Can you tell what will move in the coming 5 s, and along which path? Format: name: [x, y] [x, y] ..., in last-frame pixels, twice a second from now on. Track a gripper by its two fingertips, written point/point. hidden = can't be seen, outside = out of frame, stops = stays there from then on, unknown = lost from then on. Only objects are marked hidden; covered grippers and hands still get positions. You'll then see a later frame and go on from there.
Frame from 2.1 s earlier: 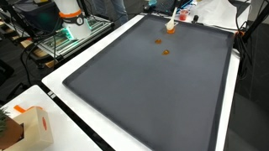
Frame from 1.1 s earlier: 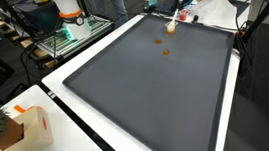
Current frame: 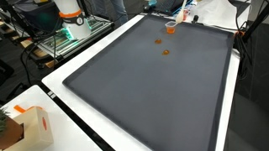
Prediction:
white plastic spoon: [181, 13] [182, 9] [179, 6] [179, 7] [179, 8] [172, 13] [167, 18] [164, 23] [165, 28] [164, 29] [165, 25]
gripper: outside outside outside outside outside [173, 8]/[173, 6] [168, 14]/[167, 12] [164, 19]/[164, 17] [165, 23]/[165, 21] [164, 24]/[164, 22] [166, 16]/[166, 15]

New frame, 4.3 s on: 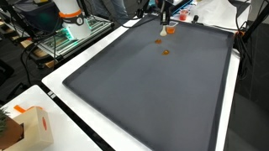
white plastic spoon: [164, 30] [164, 27] [166, 21] [168, 13] [169, 9] [170, 9] [172, 11] [172, 17] [171, 21] [172, 23] [173, 24]
gripper: [164, 25]/[165, 23] [165, 19]/[166, 18] [168, 11]/[168, 9] outside outside outside outside [174, 9]/[174, 8] [172, 15]/[172, 13] [173, 17]/[173, 16] [174, 19]/[174, 17]

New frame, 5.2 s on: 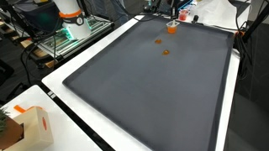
gripper: [174, 19]/[174, 17] [174, 21]/[174, 19] [173, 22]/[173, 20] [172, 23]/[172, 21] [172, 22]/[172, 20] [171, 22]/[171, 20] [171, 22]/[171, 20] [171, 21]/[171, 19] [171, 20]/[171, 18] [173, 15]/[173, 13] [177, 5]/[177, 2]

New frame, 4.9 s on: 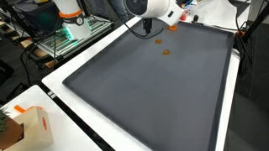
white plastic spoon: hidden hidden [175, 9] [171, 19] [170, 22] [169, 23] [168, 23] [166, 20] [167, 20] [169, 24] [171, 28]
small orange jelly piece: hidden [179, 0] [178, 9] hidden hidden hidden [167, 39] stops
gripper: [176, 8]/[176, 5] outside [173, 3]/[174, 0] [170, 13]/[171, 10] [169, 16]/[169, 14] [169, 15]/[170, 13] [170, 15]/[170, 13] [170, 10]/[170, 9] [171, 4]/[171, 4] [174, 10]/[175, 10] [177, 14]/[178, 15]

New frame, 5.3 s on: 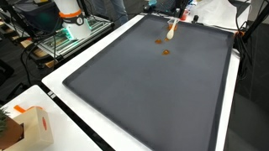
white plastic spoon: [172, 31] [168, 34] [167, 34] [169, 34] [172, 33] [176, 31] [180, 26] [178, 20] [177, 16] stops
gripper: [178, 17]/[178, 18] [174, 22]/[175, 22] [174, 22]/[175, 23] [176, 22]/[177, 22] [179, 20]/[179, 21] [183, 17]/[184, 18] [187, 12]/[187, 12] [185, 7]/[186, 6] [183, 3]/[184, 2] [183, 2]/[184, 2] [183, 5]/[184, 4]

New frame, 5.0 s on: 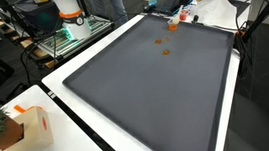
white plastic spoon: [177, 17] [176, 21] [173, 24] [173, 25] [174, 25] [174, 25] [174, 25] [174, 26] [173, 25] stops
gripper: [183, 5]/[184, 4] [179, 14]/[180, 12] [174, 20]/[175, 18] [174, 21]/[174, 19] [174, 21]/[175, 19] [173, 22]/[174, 20] [174, 22]/[175, 20] [173, 21]/[174, 19] [173, 20]/[174, 19] [173, 18]/[174, 17] [174, 11]/[175, 10]

